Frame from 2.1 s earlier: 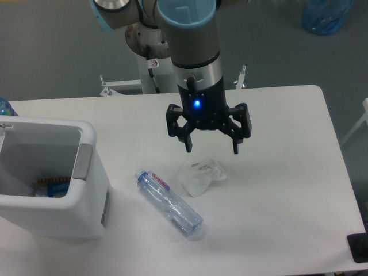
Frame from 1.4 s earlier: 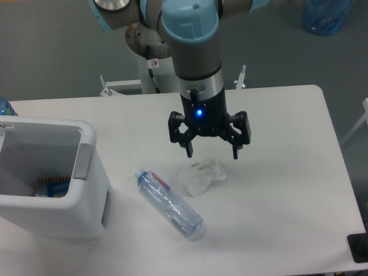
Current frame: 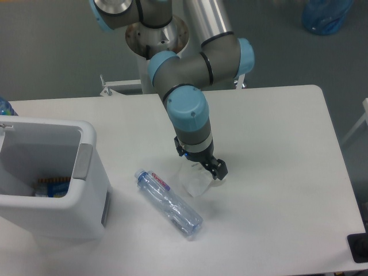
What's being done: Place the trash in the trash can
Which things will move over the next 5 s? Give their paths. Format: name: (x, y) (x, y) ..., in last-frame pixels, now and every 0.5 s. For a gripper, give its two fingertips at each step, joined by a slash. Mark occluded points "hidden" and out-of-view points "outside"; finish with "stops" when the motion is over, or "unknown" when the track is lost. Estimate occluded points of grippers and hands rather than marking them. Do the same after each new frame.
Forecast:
crumpled white wrapper: (201, 177) (201, 177) (200, 180) (201, 183) (201, 185) (196, 187) (153, 181) (68, 162) (32, 161) (54, 180) (54, 180)
gripper: (216, 175)/(192, 157) (215, 177)/(192, 157) (216, 177)/(198, 162) (213, 172)/(208, 169) (218, 170)/(214, 167) (204, 171)/(200, 168) (168, 167)/(161, 165) (73, 144)/(66, 141) (26, 142)/(19, 138) (45, 144)/(1, 123) (125, 154)/(78, 146)

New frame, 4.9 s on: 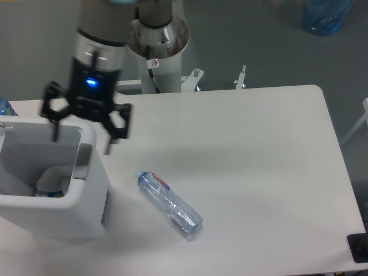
gripper: (102, 151)/(55, 139) (189, 165)/(149, 171) (204, 202)/(170, 212) (214, 215)/(183, 229) (217, 222)/(188, 236) (220, 221)/(193, 237) (215, 222)/(187, 237) (210, 222)/(182, 237) (208, 221)/(183, 235) (208, 222)/(183, 235) (205, 223)/(185, 234)

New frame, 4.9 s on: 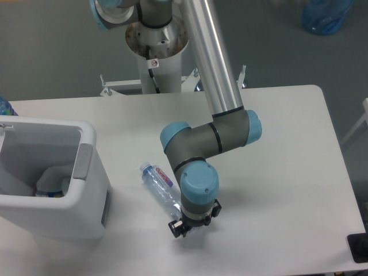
clear plastic bottle: (171, 199) (171, 199) (171, 199) (174, 198) (182, 196) (189, 186) (174, 169) (139, 153) (100, 146) (62, 148) (46, 160)
gripper: (205, 223)/(185, 234) (204, 223)/(185, 234) (203, 224)/(185, 233) (203, 223)/(186, 232) (211, 222)/(192, 232) (233, 218)/(207, 228) (208, 192)/(177, 201) (173, 175)/(138, 182) (127, 167)/(89, 171) (81, 168)/(42, 170) (53, 180)/(15, 180)

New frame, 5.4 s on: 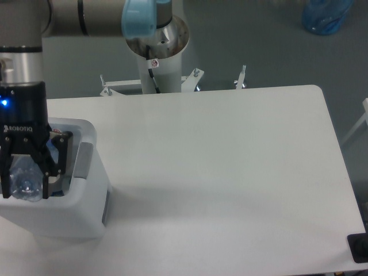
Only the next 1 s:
clear plastic bottle: (33, 170) (57, 170) (56, 173)
gripper: (49, 198)/(13, 198) (61, 204)/(6, 202) (98, 196)/(49, 198)

